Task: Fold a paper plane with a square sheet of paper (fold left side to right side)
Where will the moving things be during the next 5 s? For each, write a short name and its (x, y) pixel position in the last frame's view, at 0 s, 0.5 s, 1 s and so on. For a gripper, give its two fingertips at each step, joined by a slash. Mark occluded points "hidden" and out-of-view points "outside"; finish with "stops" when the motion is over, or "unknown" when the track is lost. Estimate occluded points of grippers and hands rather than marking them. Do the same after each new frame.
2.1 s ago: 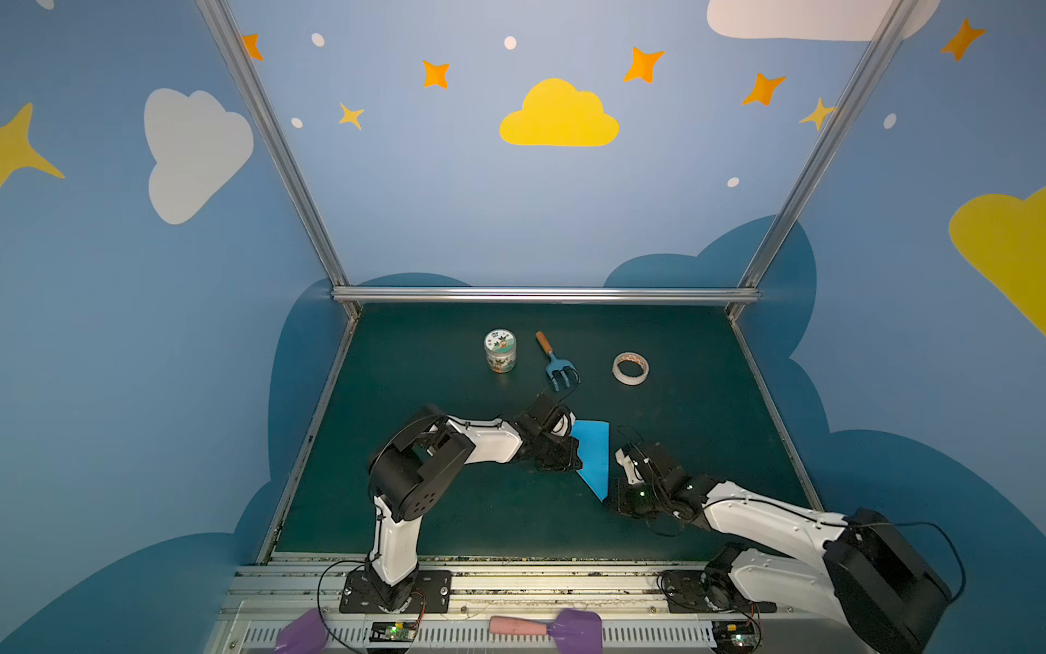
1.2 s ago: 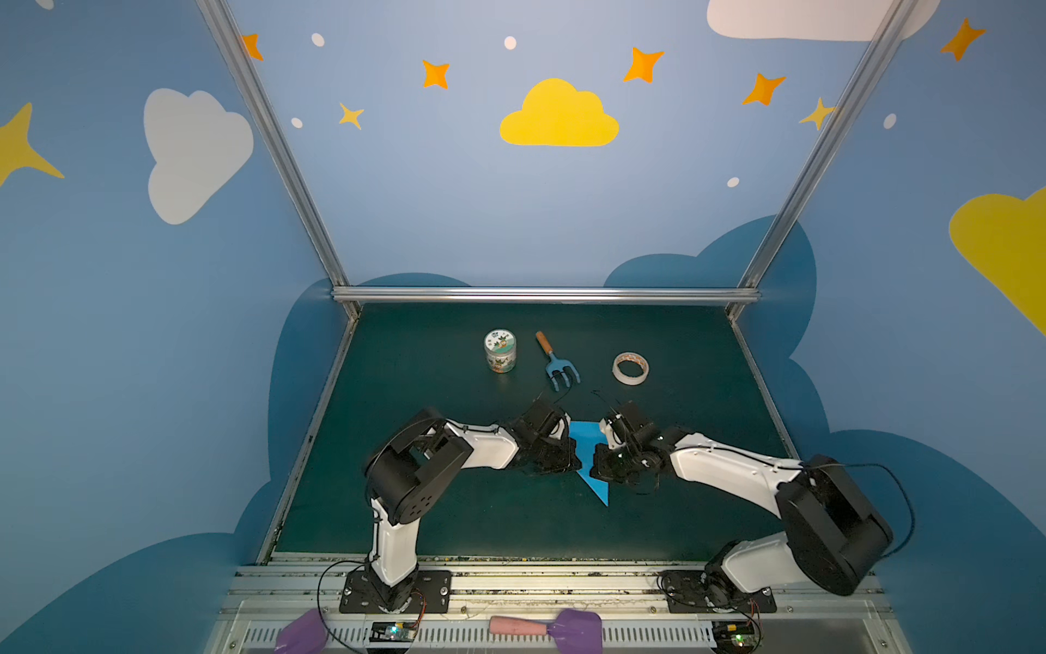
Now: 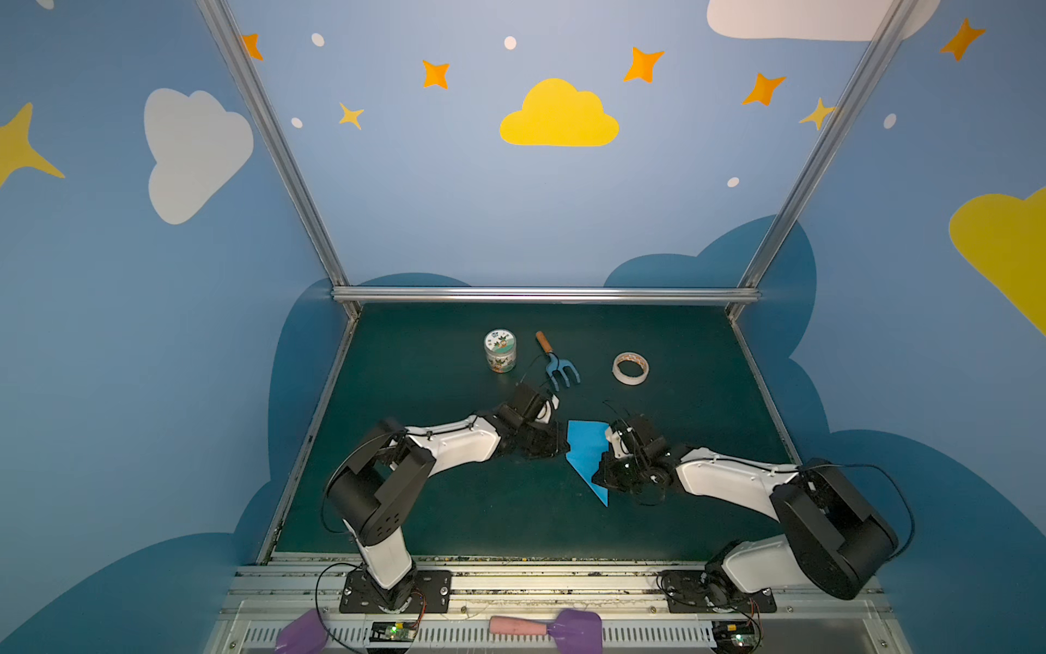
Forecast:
right gripper: (592, 477)/(595, 482) (592, 477)/(595, 482) (601, 499)/(605, 504) (607, 478)/(610, 483) (603, 461)/(607, 466) (605, 459)/(608, 464) (605, 459)/(608, 464) (605, 459)/(608, 464) (605, 459)/(608, 464) (606, 458)/(609, 463) (597, 464)/(604, 474)

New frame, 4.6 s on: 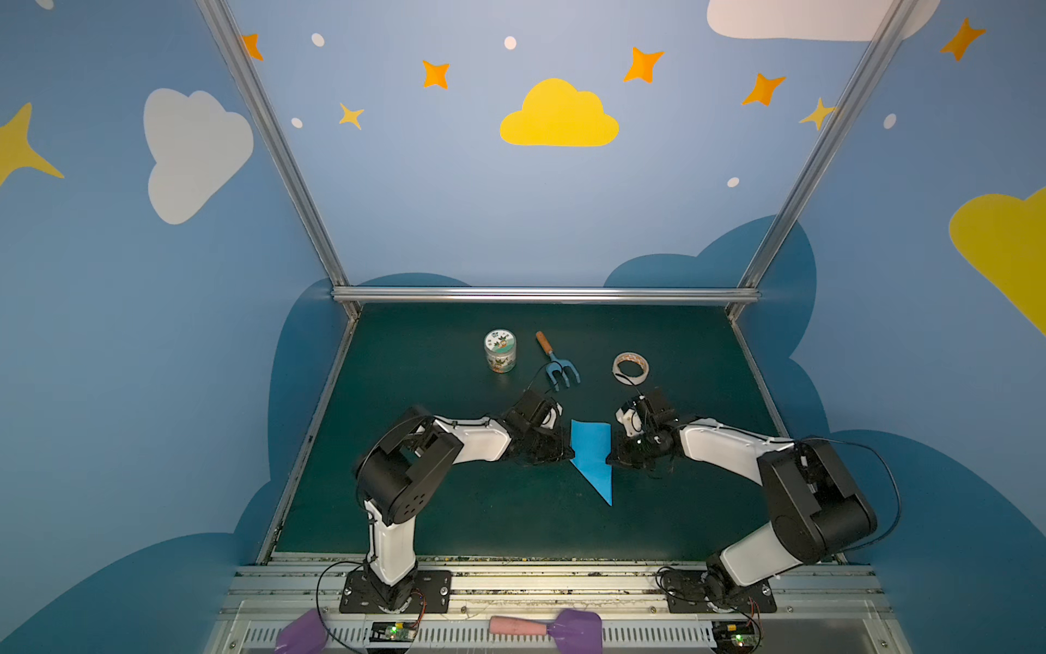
blue paper sheet: (593, 455) (590, 457) (586, 460) (583, 460) (580, 461) (576, 461) (575, 463) (580, 464) (587, 464) (579, 468) (571, 471)
left gripper: (570, 458)/(574, 453) (569, 461)/(572, 457) (566, 465)/(570, 460) (563, 466)/(566, 461) (559, 467)/(562, 462) (555, 468)/(558, 463) (552, 469)/(555, 464) (551, 469)/(554, 464) (549, 469)/(552, 464) (565, 461)/(569, 455) (558, 456)/(561, 450)
right gripper: (606, 458)/(610, 463) (595, 466)/(602, 476) (583, 472)/(595, 488) (575, 472)/(588, 491) (567, 471)/(581, 493) (560, 471)/(575, 495) (557, 471)/(573, 496) (564, 473)/(580, 497) (582, 474)/(593, 499) (590, 487)/(601, 512) (583, 490)/(598, 512)

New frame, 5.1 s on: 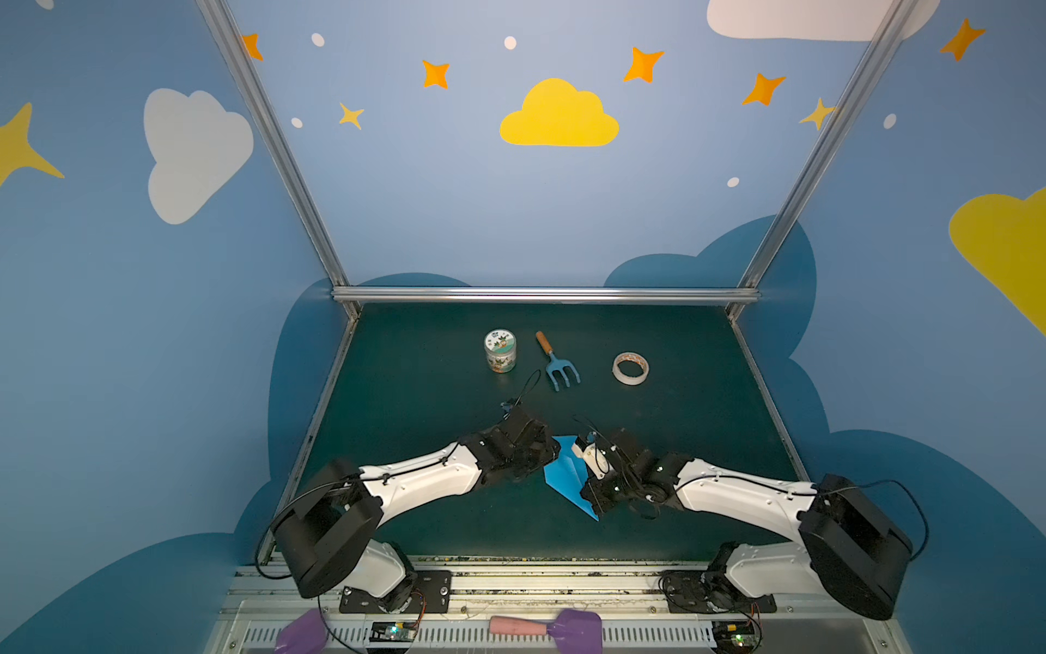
left gripper: (556, 456)/(559, 450) (558, 471)/(561, 466) (561, 478)/(565, 473) stops

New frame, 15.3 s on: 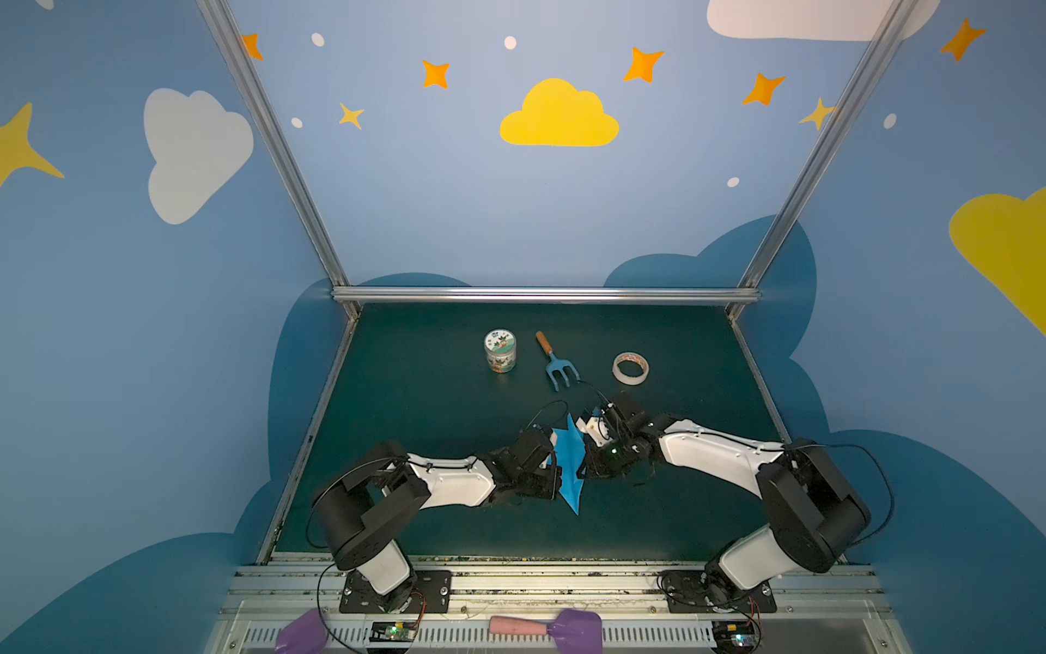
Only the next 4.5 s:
left gripper: (552, 497)/(561, 482) (557, 494)/(565, 481) (557, 494)/(565, 481) (561, 484)/(569, 471) (566, 468)/(574, 455) stops
right gripper: (577, 473)/(588, 477) (569, 473)/(582, 476) (570, 473)/(582, 476) (573, 473)/(585, 476) (572, 473)/(584, 476) (569, 473)/(582, 476) (573, 467)/(586, 472) (569, 476)/(583, 480) (570, 487)/(583, 491) (570, 496)/(583, 501)

